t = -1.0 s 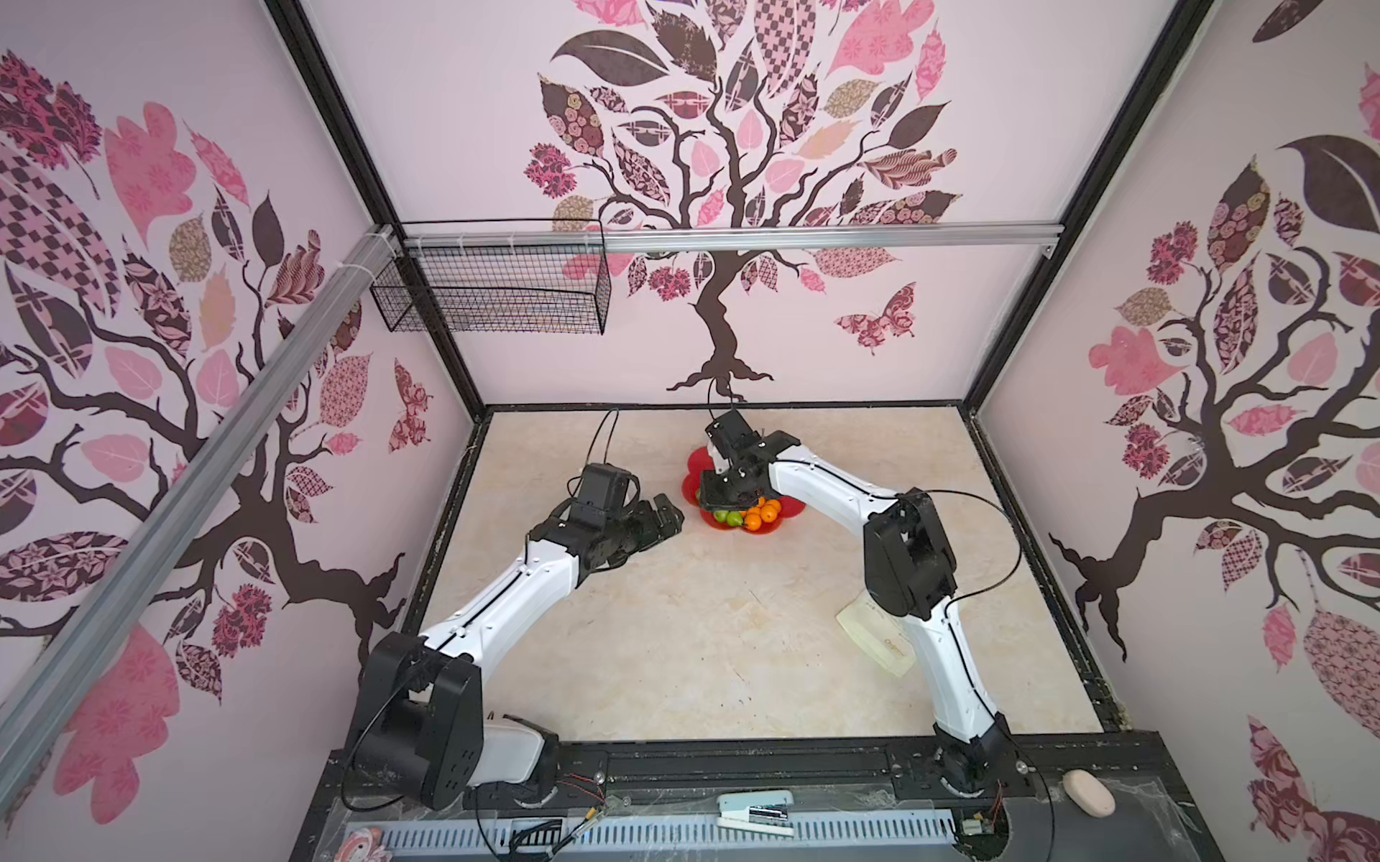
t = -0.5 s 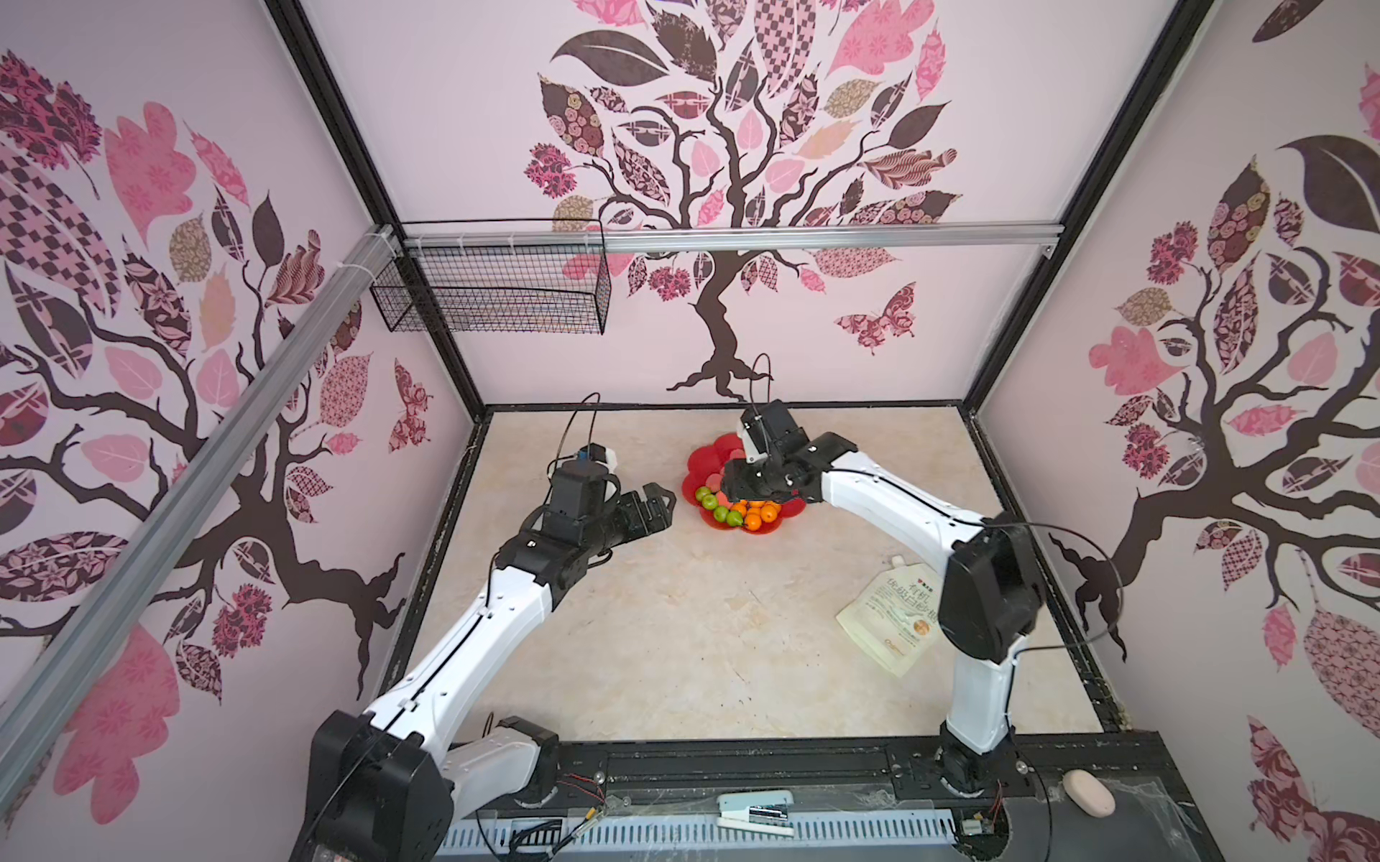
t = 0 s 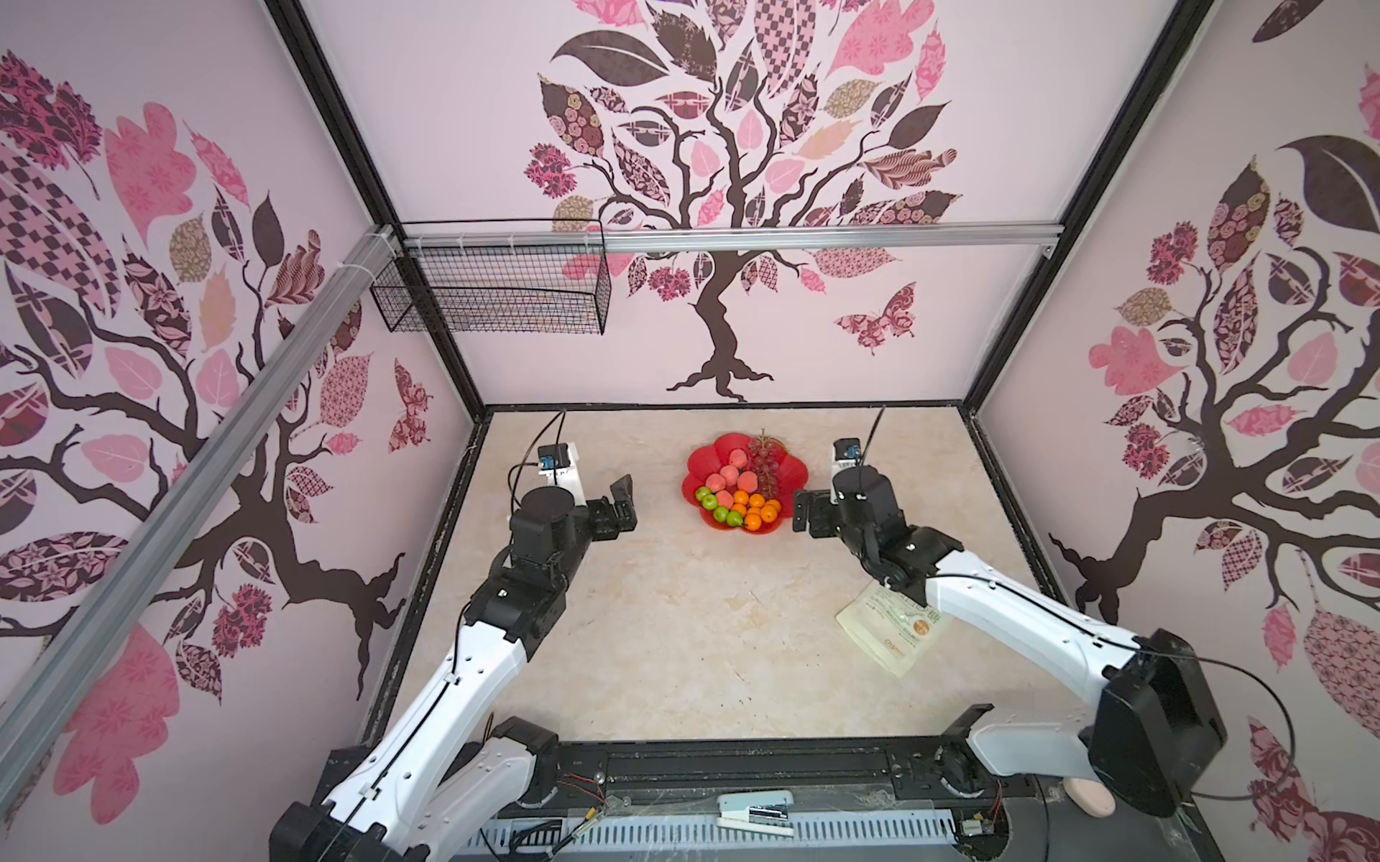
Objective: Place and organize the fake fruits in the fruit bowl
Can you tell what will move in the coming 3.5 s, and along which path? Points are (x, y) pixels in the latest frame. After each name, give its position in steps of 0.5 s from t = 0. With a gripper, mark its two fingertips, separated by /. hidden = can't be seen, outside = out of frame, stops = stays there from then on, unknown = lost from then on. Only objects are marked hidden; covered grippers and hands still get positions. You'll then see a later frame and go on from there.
robot's left gripper: (570, 485)/(628, 479) (528, 506)/(584, 499) (538, 515)/(590, 511) (520, 517)/(571, 509) (532, 517)/(583, 513) stops
robot's right gripper: (795, 493)/(848, 489) (890, 508)/(946, 520) (897, 514)/(949, 530) (886, 512)/(937, 524) stops

